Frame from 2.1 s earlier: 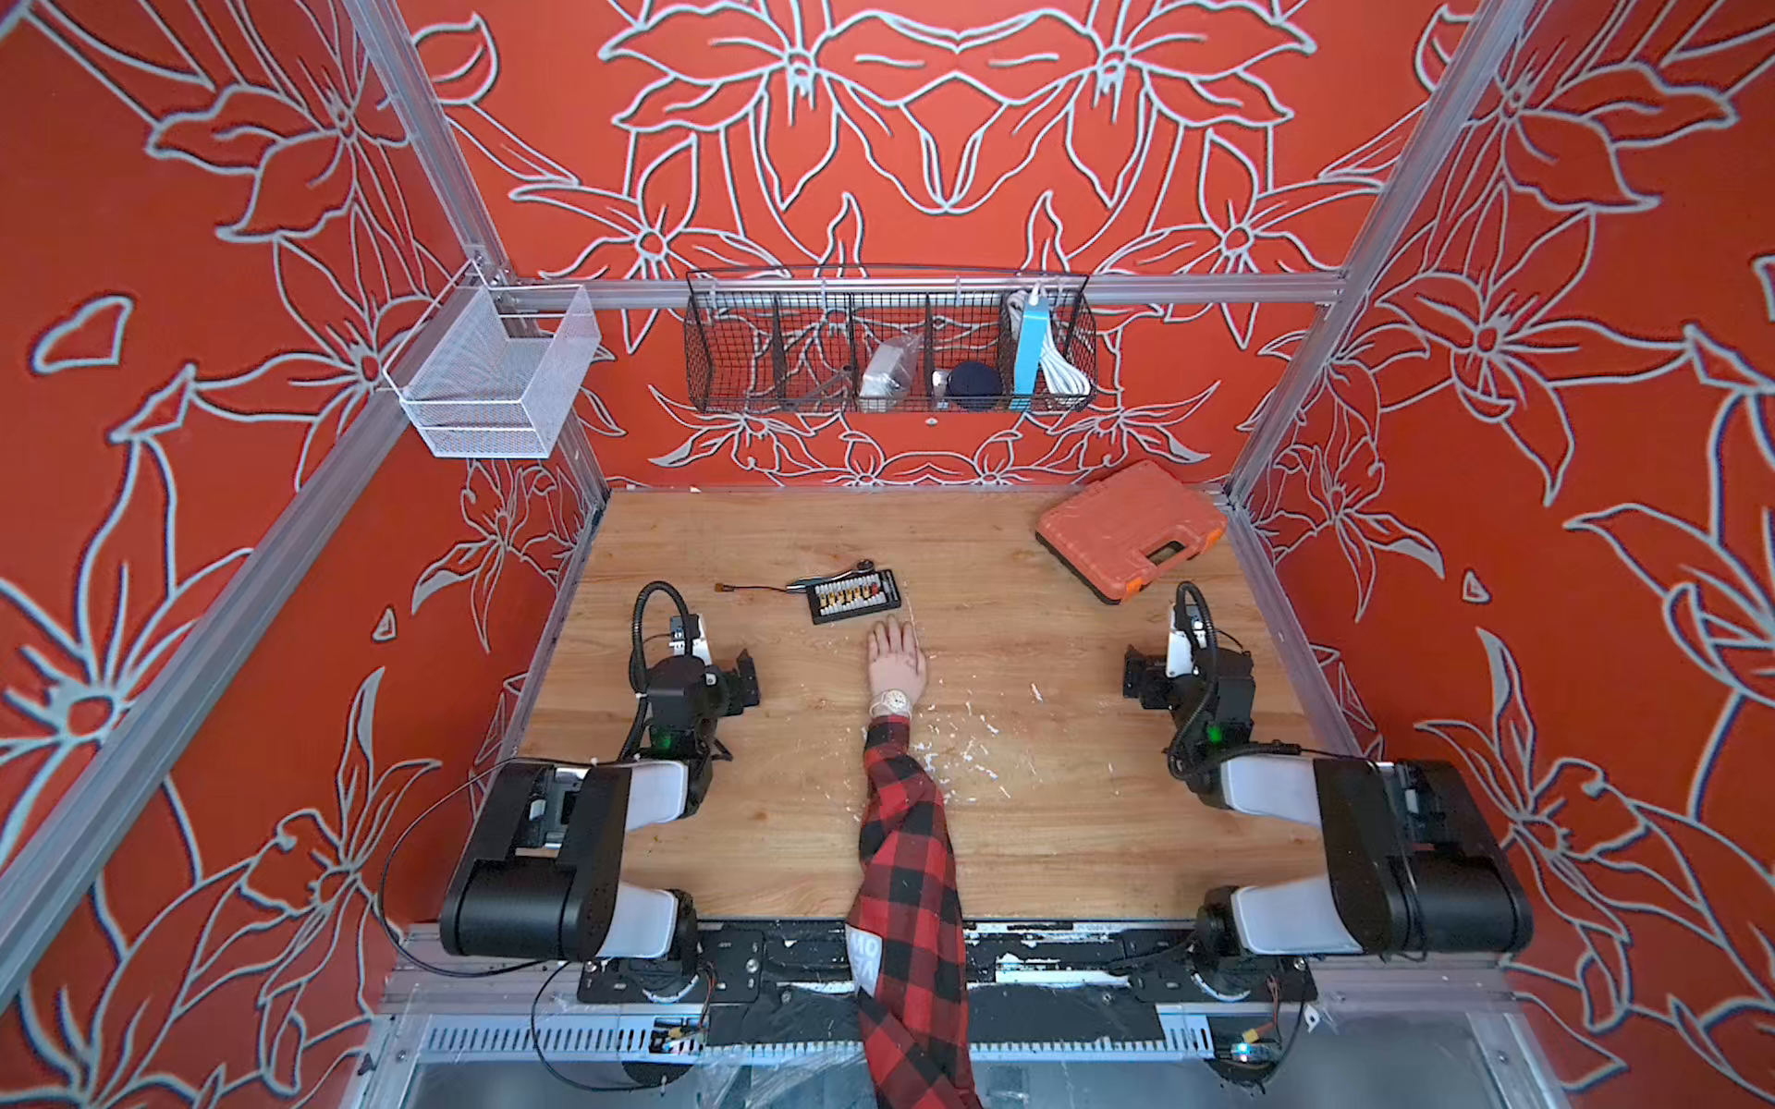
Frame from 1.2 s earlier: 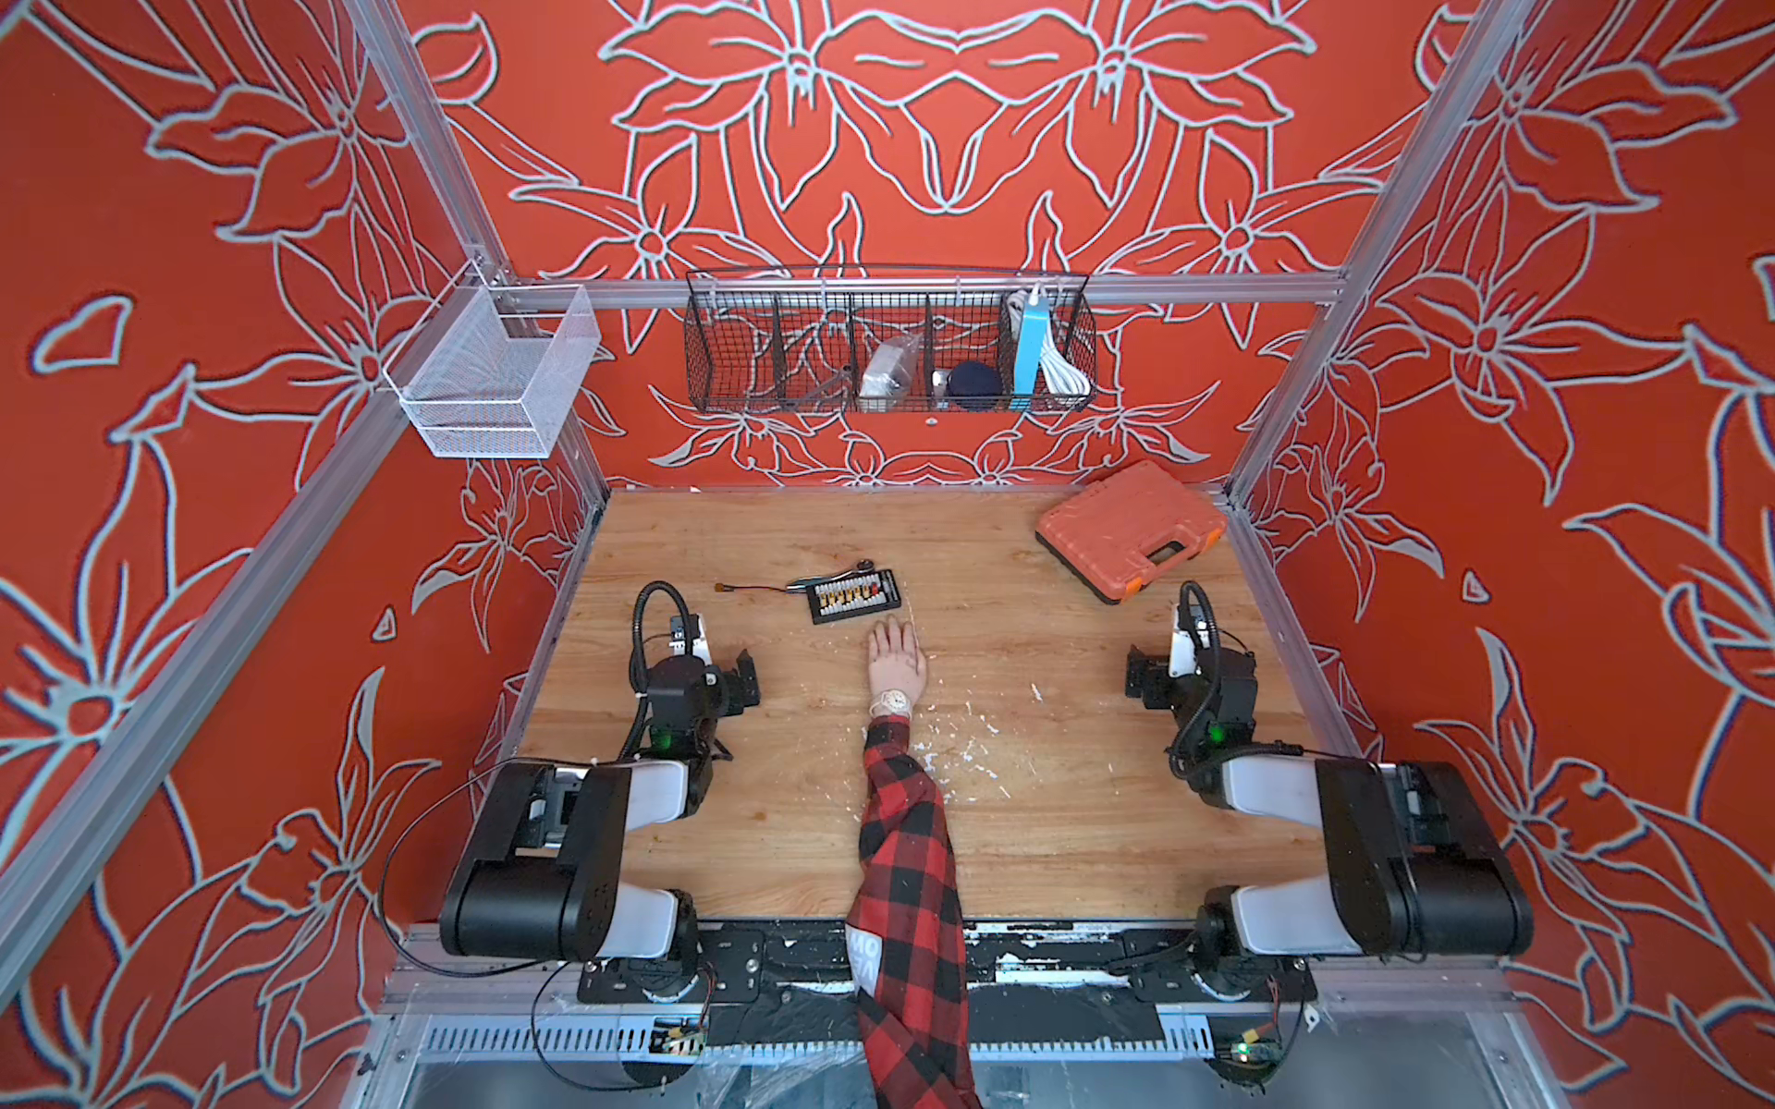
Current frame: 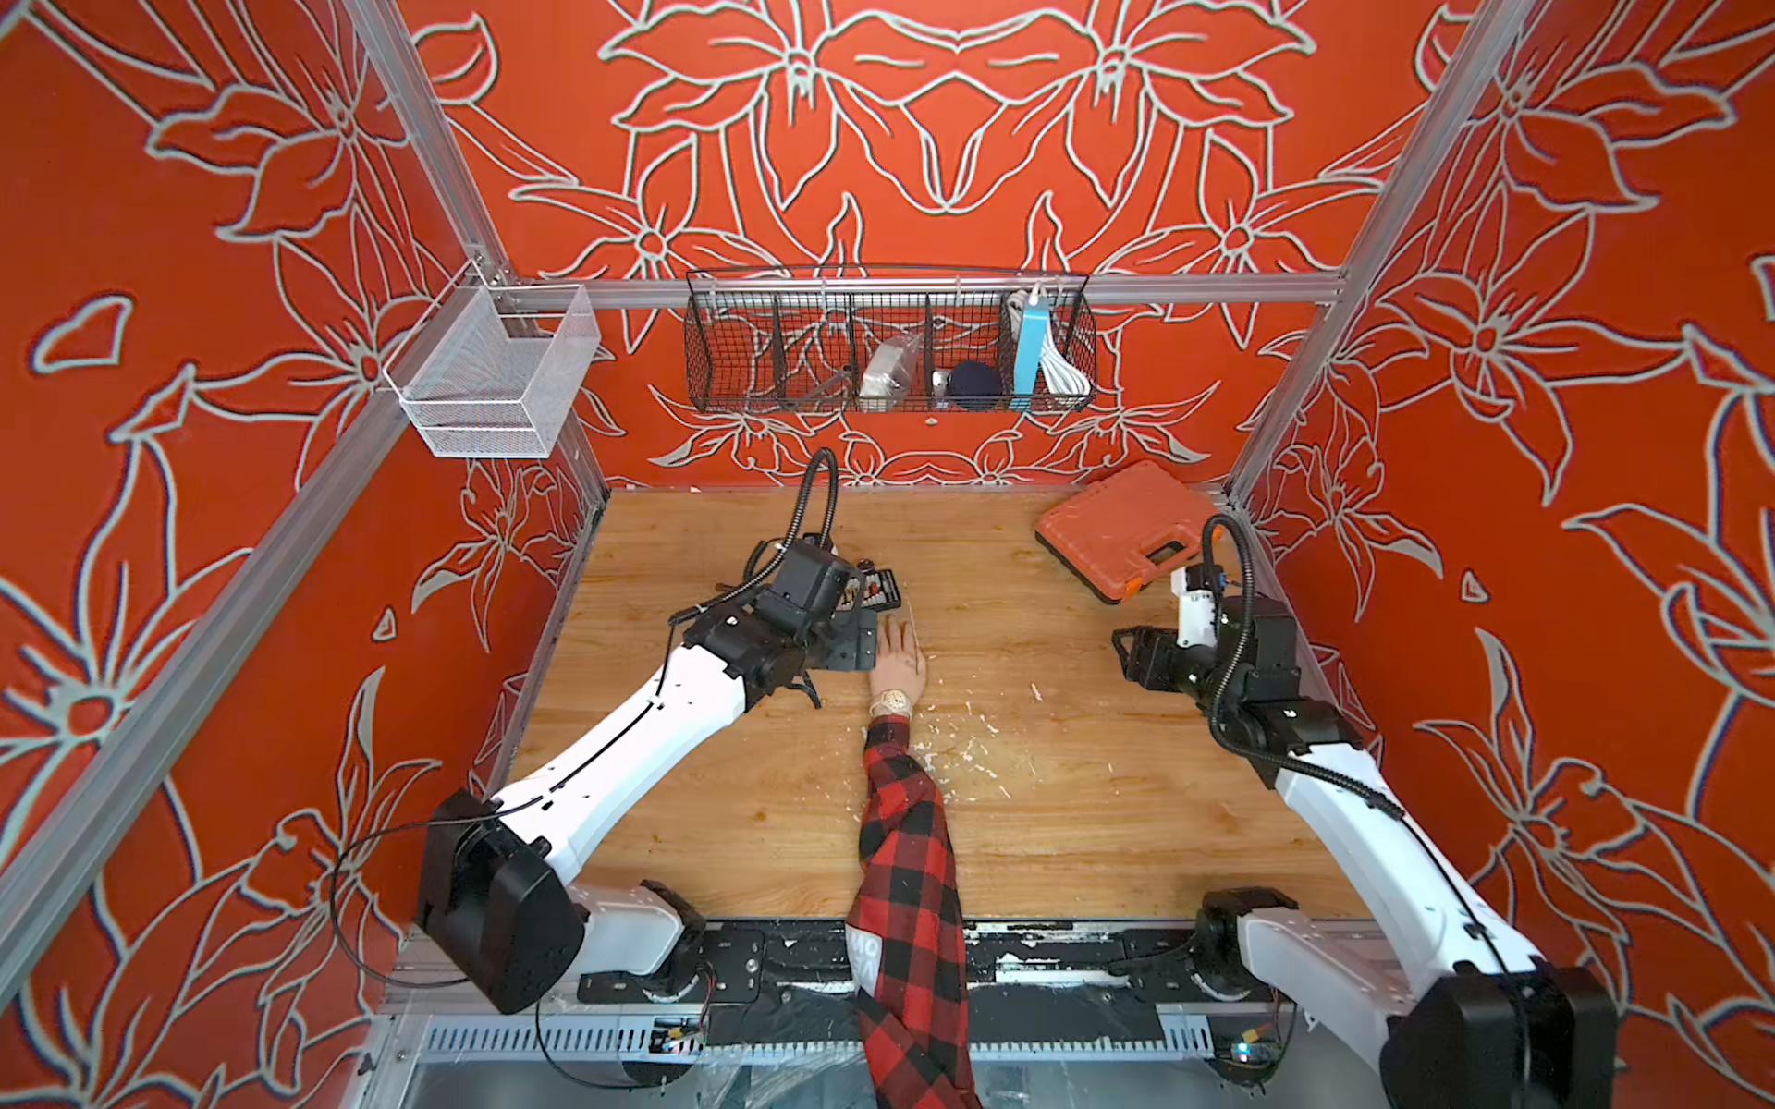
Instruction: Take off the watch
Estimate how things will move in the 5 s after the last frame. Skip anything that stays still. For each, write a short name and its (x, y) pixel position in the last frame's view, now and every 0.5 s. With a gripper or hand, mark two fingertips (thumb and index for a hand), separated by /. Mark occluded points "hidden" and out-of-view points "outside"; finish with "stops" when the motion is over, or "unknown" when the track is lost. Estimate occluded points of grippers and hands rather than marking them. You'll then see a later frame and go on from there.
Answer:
beige wristwatch: (890, 701) hidden hidden hidden hidden hidden hidden (937, 695) (937, 690) (970, 702) (985, 712)
human hand: (924, 652)/(910, 621) (924, 652)/(910, 621) (924, 654)/(910, 624) (924, 654)/(910, 624) (924, 656)/(911, 626) (934, 653)/(921, 622) (958, 634)/(946, 602) (976, 620)/(967, 584) (982, 615)/(979, 574) (995, 610)/(989, 574) (989, 623)/(981, 589)
robot's left gripper: (801, 629)/(868, 633) (847, 694)/(911, 701) (866, 720)/(917, 727) (871, 728)/(911, 734) (876, 729)/(907, 734) (902, 725)/(929, 729) (927, 722)/(951, 727) (920, 723)/(943, 727) (927, 716)/(951, 721) (892, 680)/(939, 693) (821, 648)/(878, 659)
robot's right gripper: (1114, 634)/(1158, 638) (1094, 652)/(1136, 655) (1093, 652)/(1135, 655) (1091, 653)/(1132, 655) (1089, 653)/(1131, 656) (1055, 664)/(1091, 664) (978, 667)/(1008, 674) (943, 648)/(968, 657) (932, 639)/(952, 648) (965, 661)/(982, 664) (988, 680)/(1007, 676)

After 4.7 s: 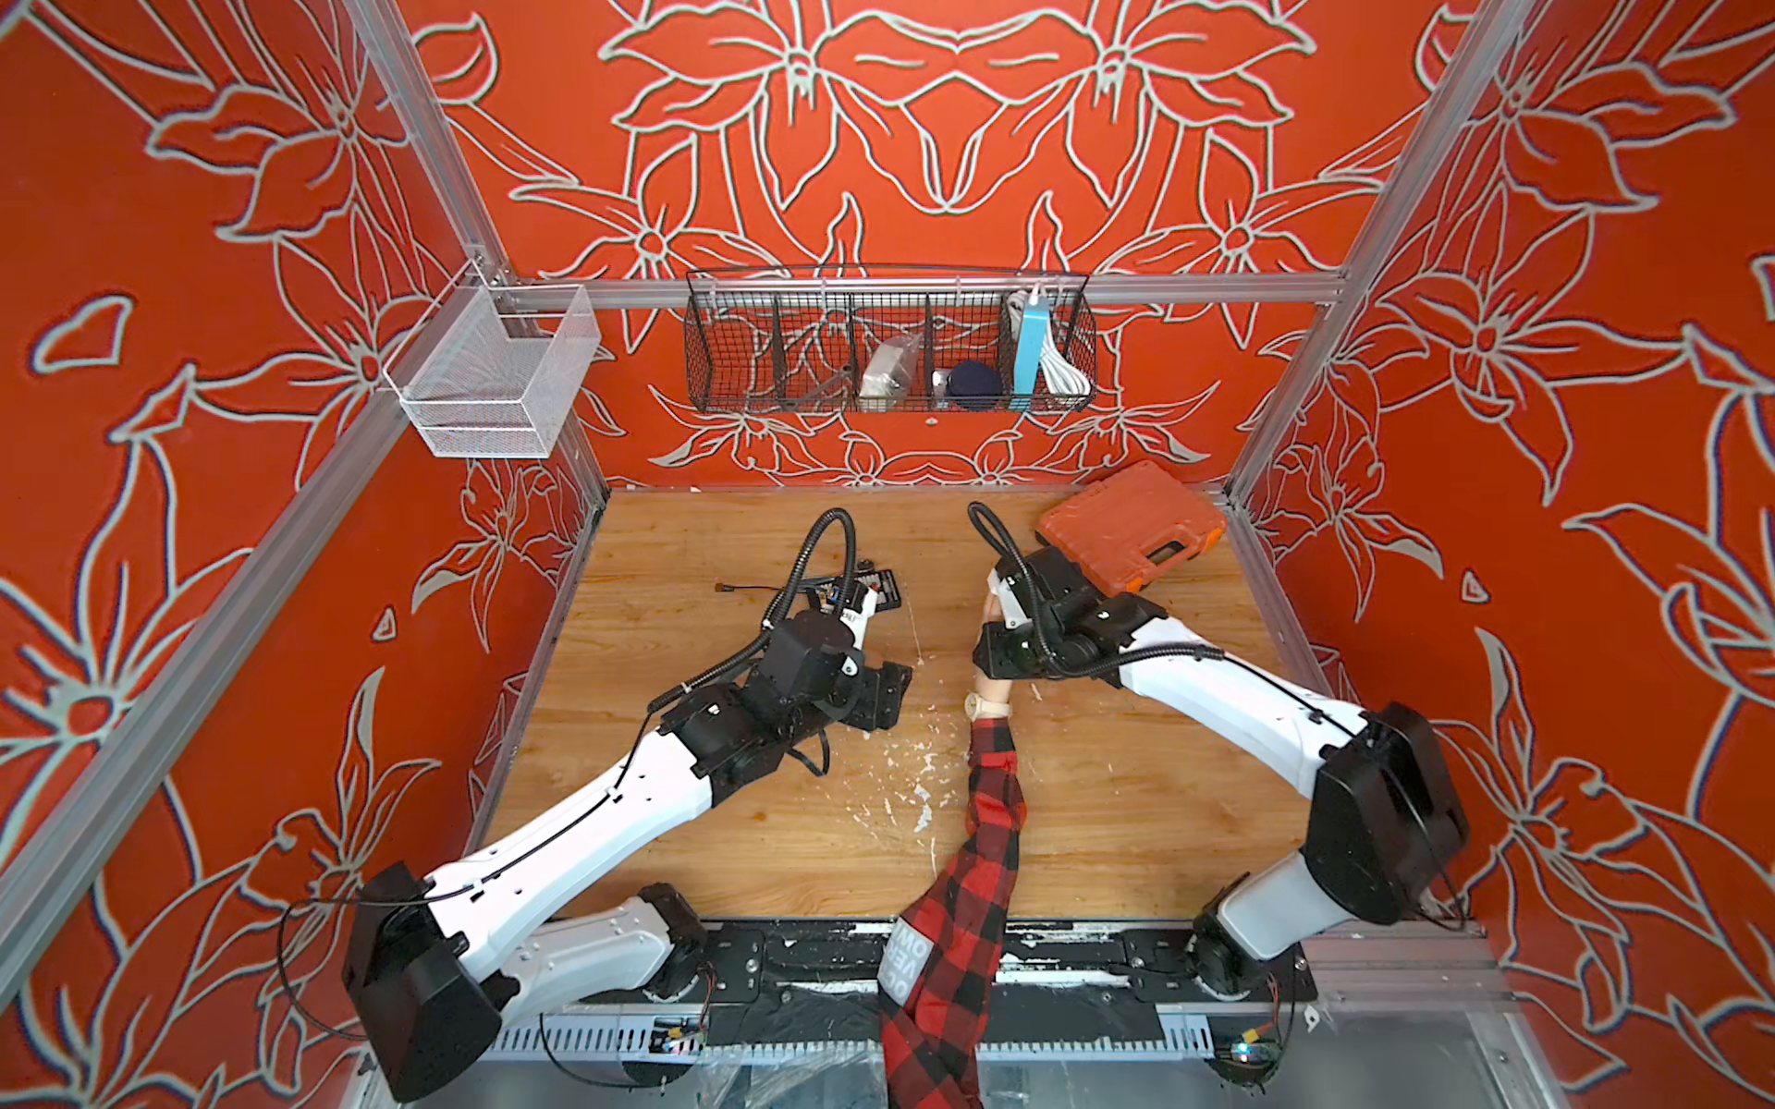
beige wristwatch: (985, 707) (985, 716) (985, 725) (985, 732) (985, 732) (970, 730) (922, 723) stops
human hand: (1001, 607)/(993, 574) (978, 637)/(970, 602) (954, 667)/(947, 629) (935, 688)/(930, 649) (938, 677)/(936, 637) (929, 665)/(932, 625) (883, 657)/(893, 621) (870, 660)/(873, 619) stops
robot's left gripper: (855, 658)/(908, 673) (799, 636)/(859, 649) (779, 644)/(840, 658) (790, 647)/(848, 662) (840, 670)/(887, 681) (833, 636)/(884, 649) (793, 635)/(846, 649) (783, 627)/(837, 637) stops
robot's right gripper: (975, 659)/(993, 658) (997, 697)/(1014, 690) (954, 688)/(981, 676) (907, 663)/(946, 659) (996, 705)/(1032, 703) (975, 755)/(1010, 757) (908, 726)/(938, 720) (941, 725)/(953, 690) (940, 726)/(933, 695) (936, 725)/(930, 705) (926, 723)/(920, 706)

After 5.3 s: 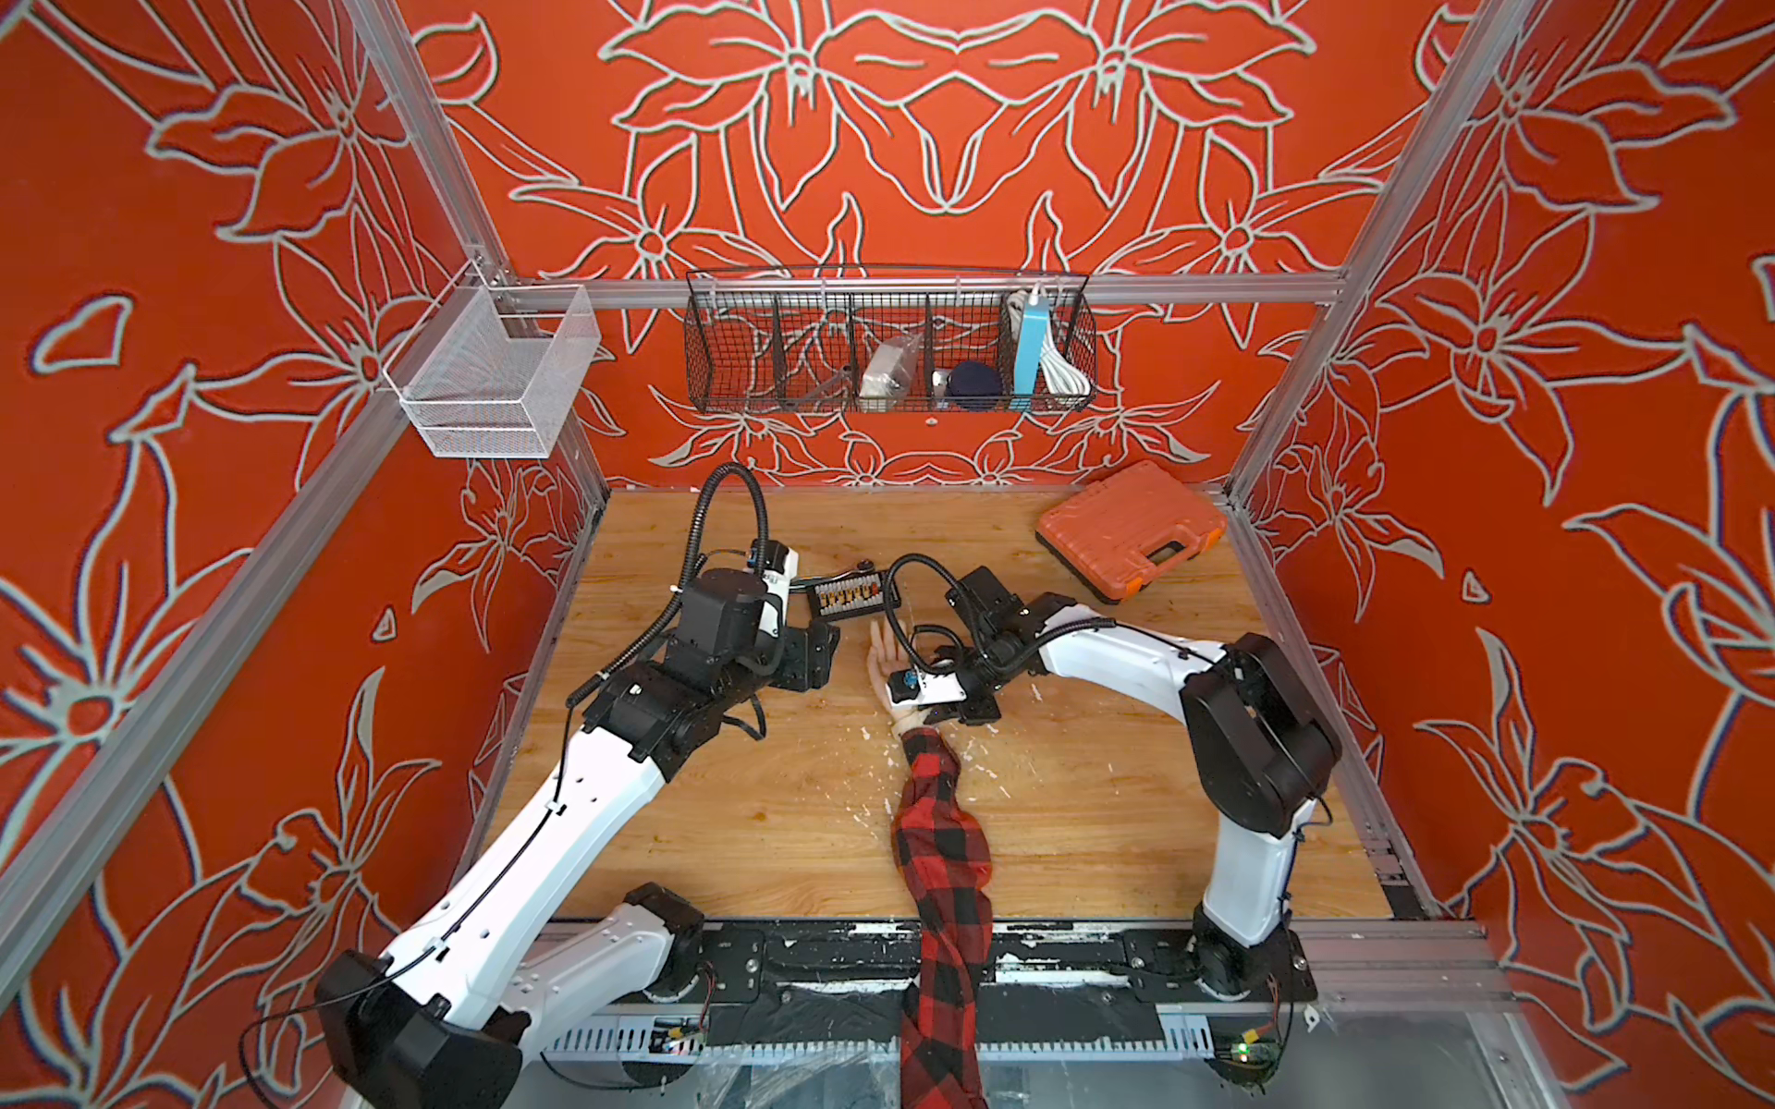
human hand: (868, 660)/(874, 618) (896, 674)/(907, 635) (899, 686)/(914, 640) (903, 699)/(921, 644) (906, 700)/(926, 644) (910, 690)/(931, 637) (910, 685)/(935, 630) (912, 680)/(934, 632) (921, 663)/(932, 632) stops
robot's left gripper: (783, 625)/(837, 633) (790, 627)/(843, 636) (818, 648)/(865, 651) (856, 693)/(887, 688) (898, 704)/(917, 695) (906, 703)/(916, 696) (913, 697)/(916, 695) (915, 694)/(916, 693) (924, 685)/(924, 684) (947, 692)/(948, 692) (956, 695)/(957, 695)
robot's right gripper: (926, 722)/(922, 711) (931, 717)/(930, 713) (930, 712)/(930, 709) (925, 706)/(926, 703) (926, 706)/(927, 703) (926, 706)/(926, 704) (925, 707)/(926, 704) (927, 710)/(934, 681) (952, 685)/(968, 664) (954, 718)/(978, 699) (947, 705)/(968, 691)

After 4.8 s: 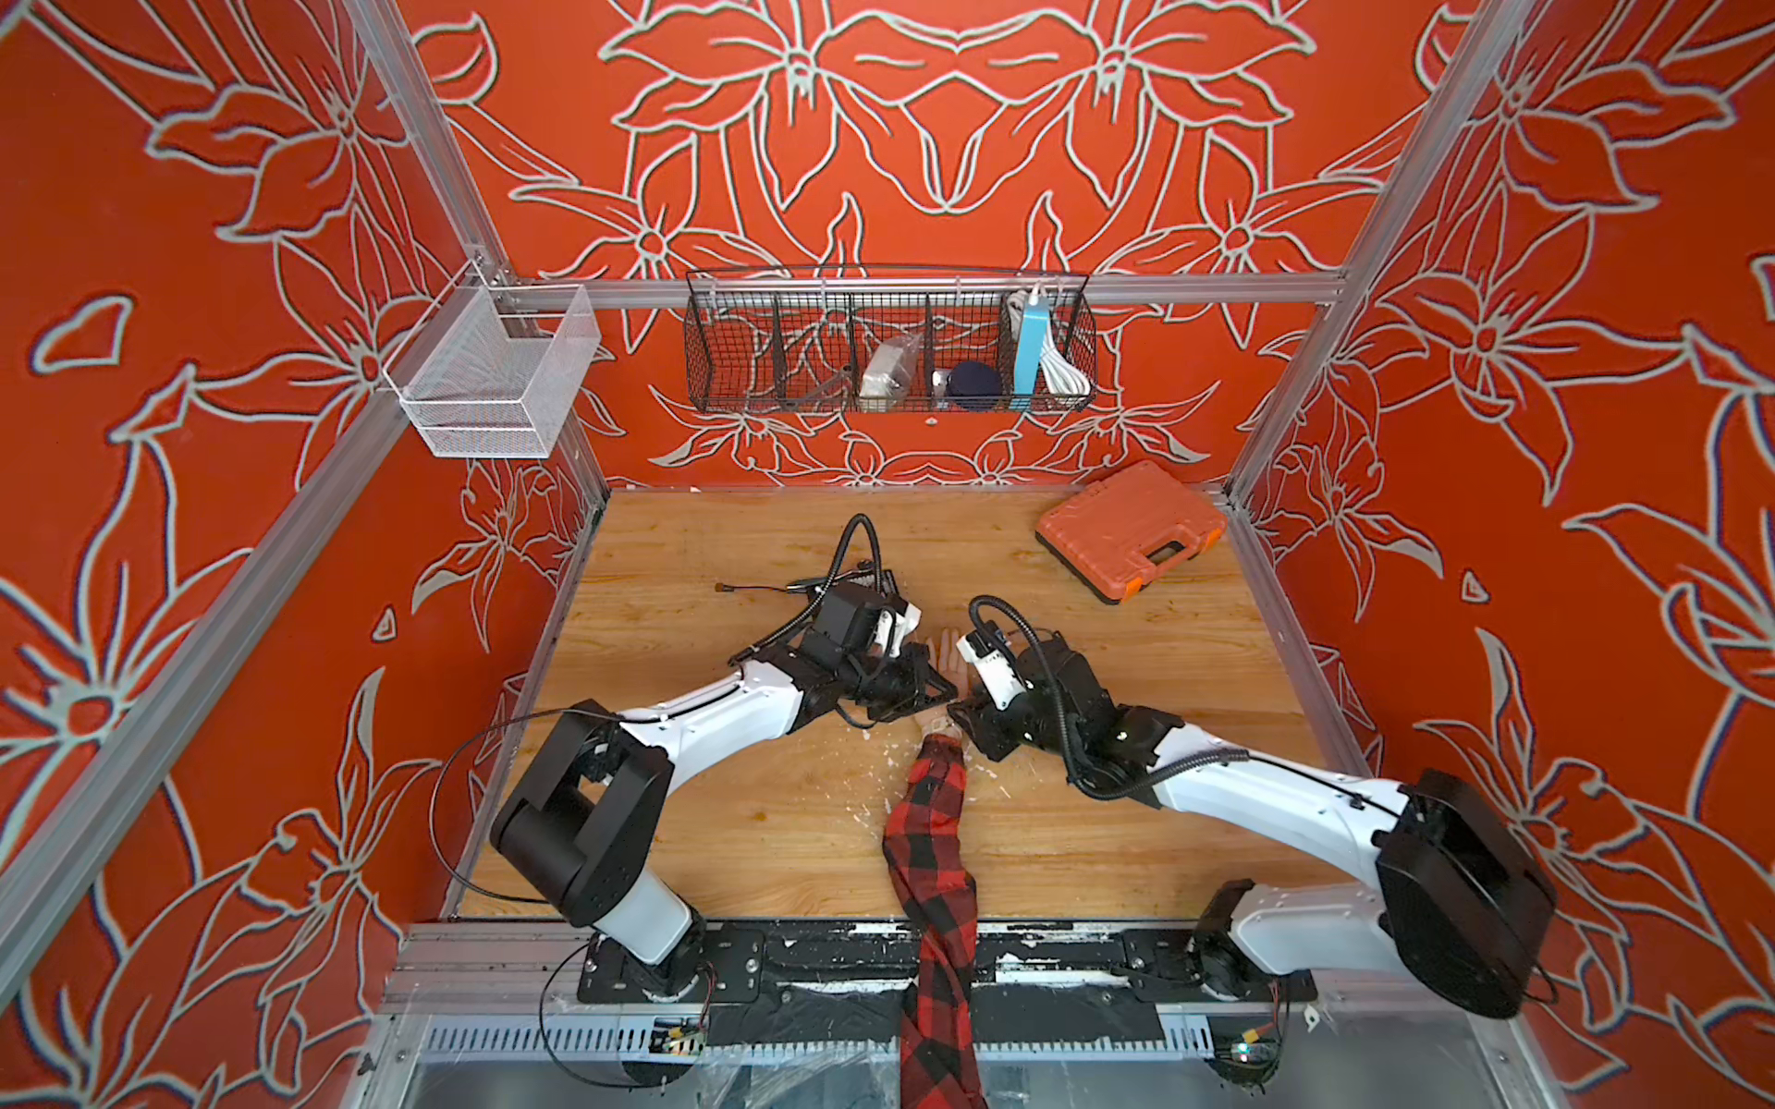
beige wristwatch: (943, 726) (946, 726) (949, 726) (952, 728) (958, 728) (967, 726) stops
human hand: (926, 663)/(937, 629) (926, 663)/(937, 629) (929, 663)/(940, 629) (927, 664)/(937, 631) (939, 664)/(948, 631) (958, 662)/(970, 629) stops
robot's left gripper: (955, 695)/(956, 694) (956, 692)/(957, 691) (955, 693)/(962, 689) (924, 717)/(944, 711) stops
robot's right gripper: (948, 709)/(971, 692) (947, 703)/(963, 691) (957, 699)/(958, 698) (972, 703)/(974, 703) (992, 704)/(994, 704) stops

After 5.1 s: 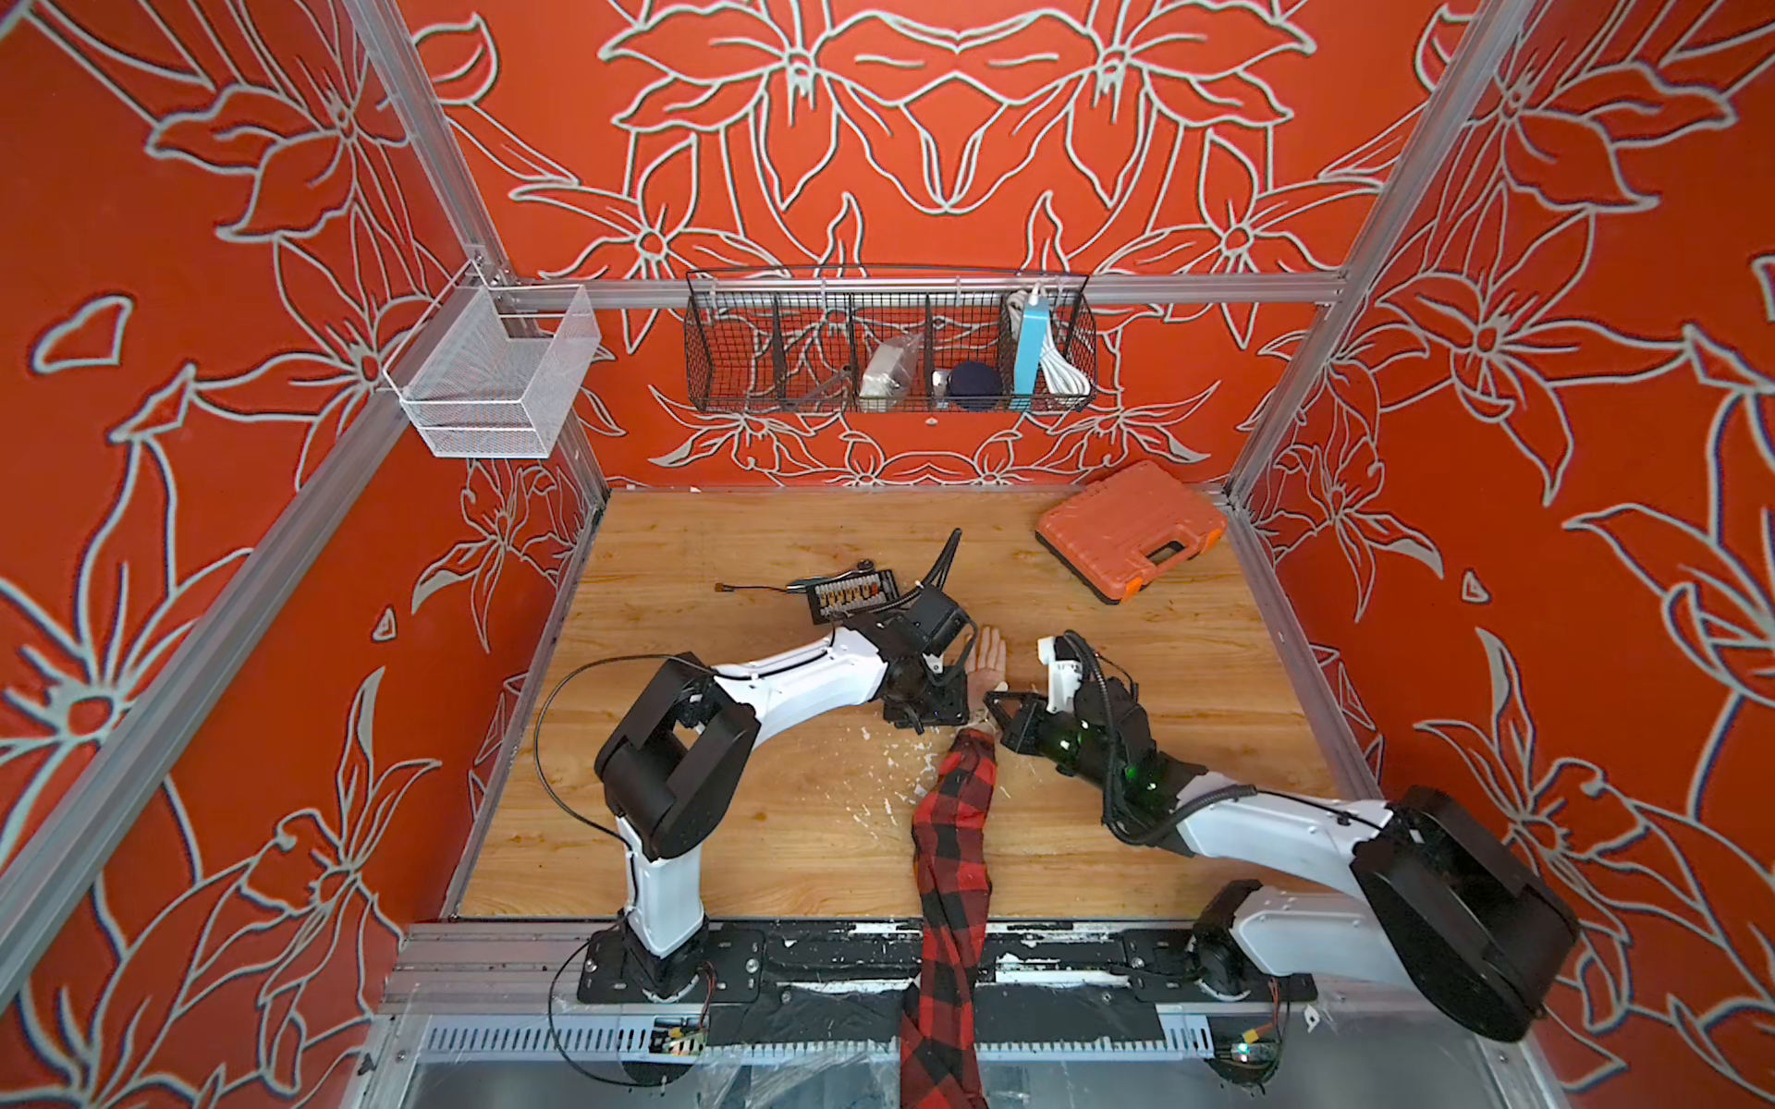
robot's right gripper: (986, 696)/(988, 696) (971, 686)/(984, 687) (1007, 668)/(1053, 677) (1001, 720)/(1041, 741) (988, 714)/(1023, 737) (989, 709)/(1020, 732) (995, 722)/(1032, 744) (987, 716)/(1016, 739) (984, 704)/(1008, 729) (991, 712)/(1021, 740) (983, 700)/(1007, 728)

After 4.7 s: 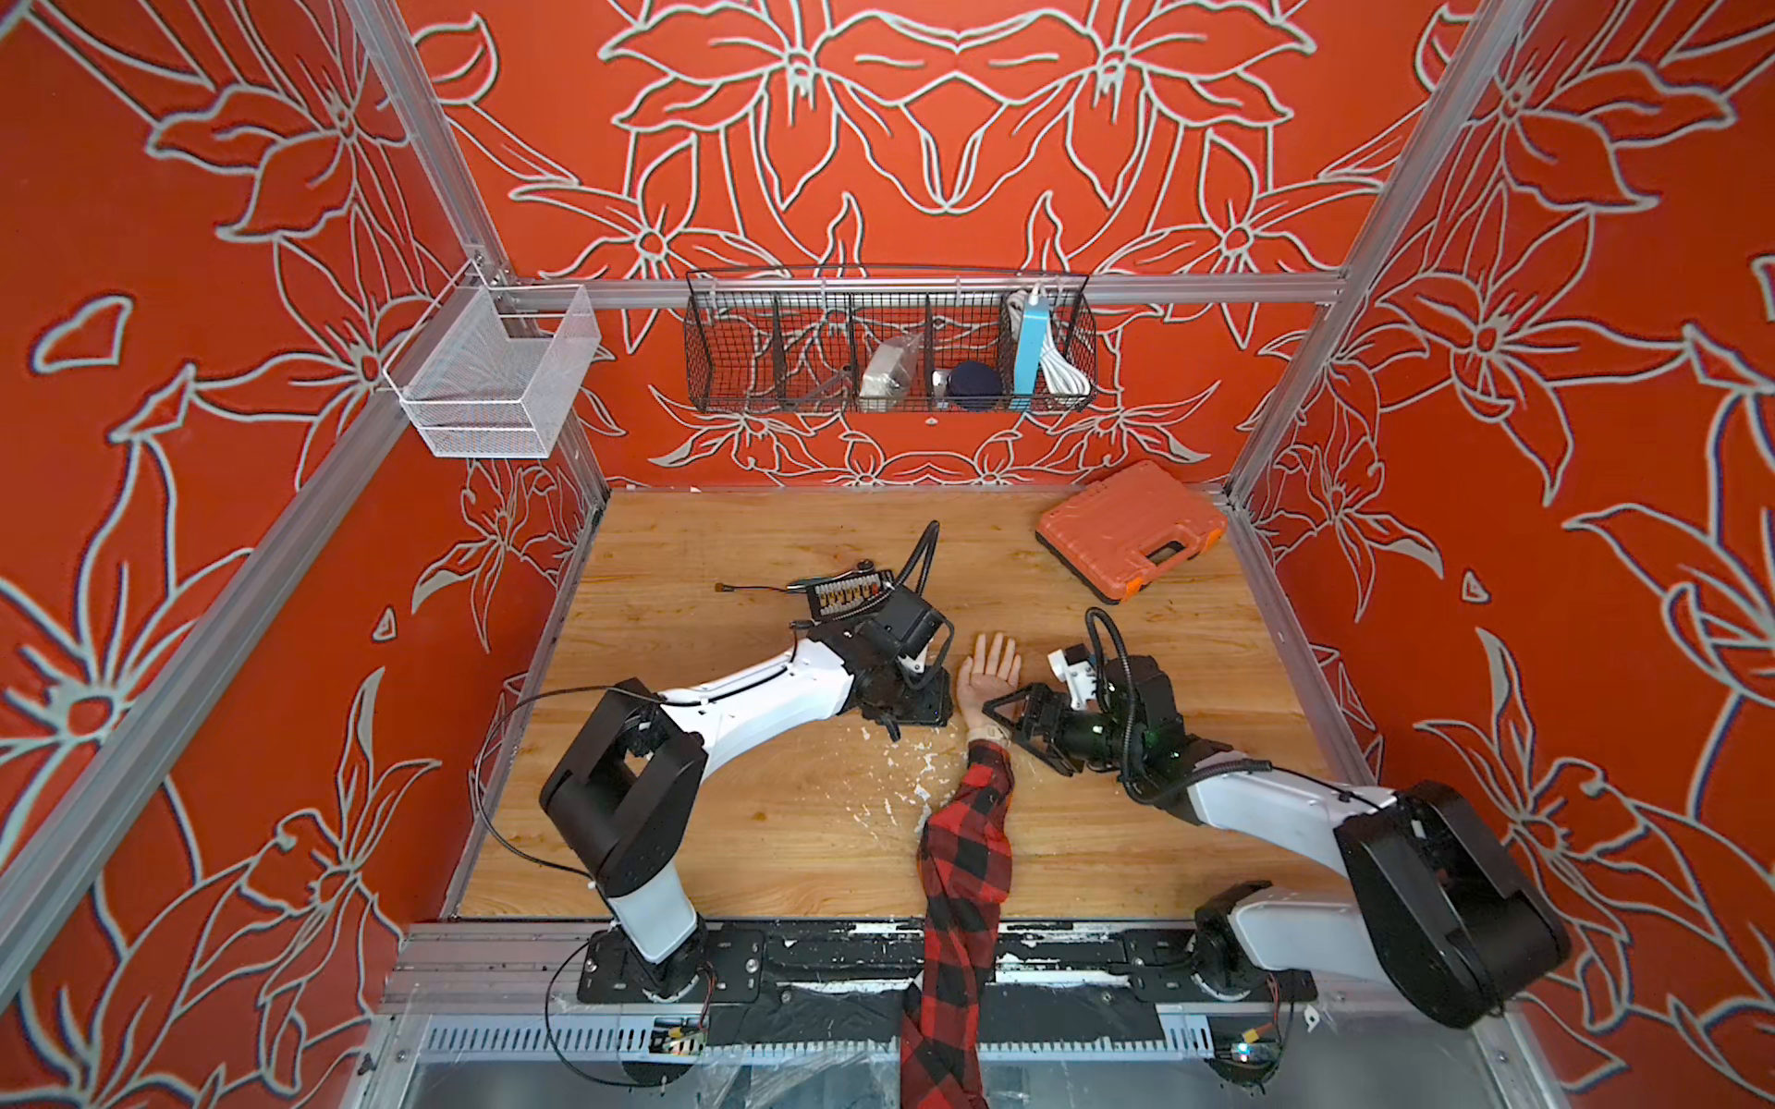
beige wristwatch: (987, 732) (985, 732) (977, 731) (969, 730) (960, 732) (950, 737) stops
robot's left gripper: (918, 711)/(952, 712) (917, 709)/(951, 710) (910, 709)/(944, 709) (891, 698)/(925, 696) (873, 695)/(907, 692) (867, 702)/(900, 698) (877, 711)/(909, 707) (868, 738)/(901, 744) (875, 732)/(891, 761) stops
robot's right gripper: (986, 709)/(1013, 737) (982, 697)/(1004, 725) (975, 683)/(991, 716) (961, 678)/(973, 712) (926, 679)/(939, 711) (918, 671)/(944, 693) (959, 700)/(1003, 703) (974, 720)/(1022, 715) stops

